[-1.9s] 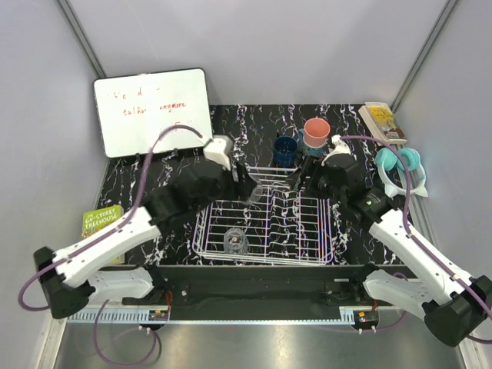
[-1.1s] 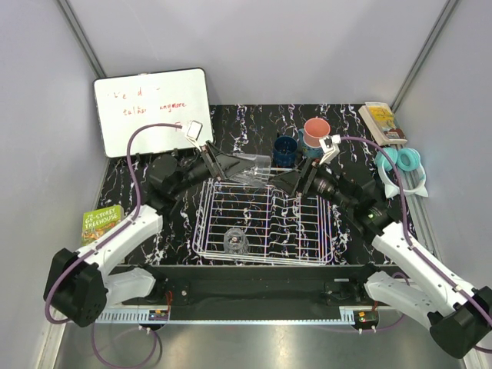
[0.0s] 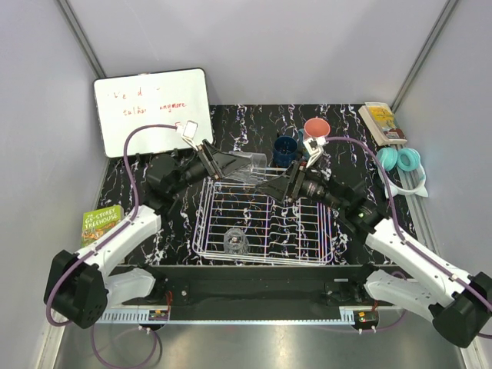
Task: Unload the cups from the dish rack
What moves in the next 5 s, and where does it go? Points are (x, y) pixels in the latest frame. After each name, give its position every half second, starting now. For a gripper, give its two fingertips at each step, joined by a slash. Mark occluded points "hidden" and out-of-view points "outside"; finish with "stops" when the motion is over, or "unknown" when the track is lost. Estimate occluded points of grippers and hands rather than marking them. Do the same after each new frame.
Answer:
clear plastic cup: (248, 167) (252, 170) (263, 176) (288, 172) (327, 164) (349, 163) (348, 163) (345, 165) stops
robot's left gripper: (245, 160)/(249, 158) (249, 165)/(252, 163) (251, 163)/(253, 160) (221, 156)/(232, 149) (210, 168)/(224, 160) (208, 181)/(223, 173) (208, 188)/(223, 179) (208, 190)/(224, 181) (207, 192)/(223, 184) stops
robot's right gripper: (256, 186)/(263, 183) (239, 180)/(246, 176) (240, 177)/(242, 176) (274, 177)/(276, 177) (328, 145)/(331, 147) (340, 160)/(343, 162) (338, 150)/(341, 152) (336, 161)/(339, 162) (336, 167)/(338, 168) (338, 160)/(342, 163) (338, 159)/(345, 163)

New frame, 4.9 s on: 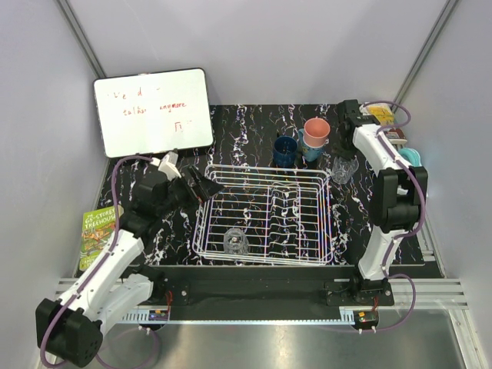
clear plastic cup: (236, 241) (236, 241) (236, 241) (236, 241) (237, 241) (241, 225) (245, 194) (251, 178) (260, 173) stops
robot's left gripper: (207, 195)/(223, 186) (205, 191)/(226, 188) (216, 214)/(243, 219) (220, 227)/(247, 233) (229, 233)/(249, 238) (229, 228)/(248, 234) (220, 174)/(240, 175) (240, 164)/(250, 165) (252, 163)/(257, 163) stops
robot's right gripper: (340, 158)/(345, 160) (326, 126)/(350, 141) (298, 168)/(323, 175) (290, 177)/(316, 183) (290, 180)/(315, 186) (293, 180)/(317, 185) (288, 182)/(311, 186) (272, 184)/(287, 183) (266, 182)/(278, 179) (252, 183)/(256, 182) (253, 183)/(254, 182)

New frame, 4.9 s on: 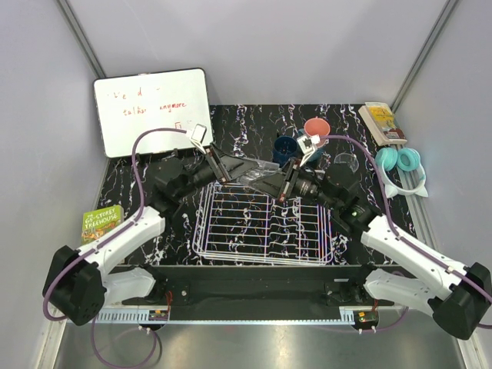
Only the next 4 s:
clear plastic cup: (259, 174) (287, 185) hidden (349, 156) (355, 152) (350, 158) (347, 161) stops
robot's left gripper: (254, 166)/(258, 163) (230, 163)/(247, 161) (208, 180)/(229, 172) (203, 190)/(226, 181) (204, 196)/(227, 187) (204, 198)/(227, 189) (205, 201)/(228, 192) (205, 201)/(228, 193) (196, 201)/(221, 196)
robot's right gripper: (252, 182)/(253, 182) (283, 185)/(285, 185) (345, 149)/(348, 151) (339, 145)/(341, 147) (343, 148)/(345, 149) (338, 154)/(340, 156) (336, 159)/(338, 161) (337, 148)/(345, 153) (311, 131)/(338, 142)

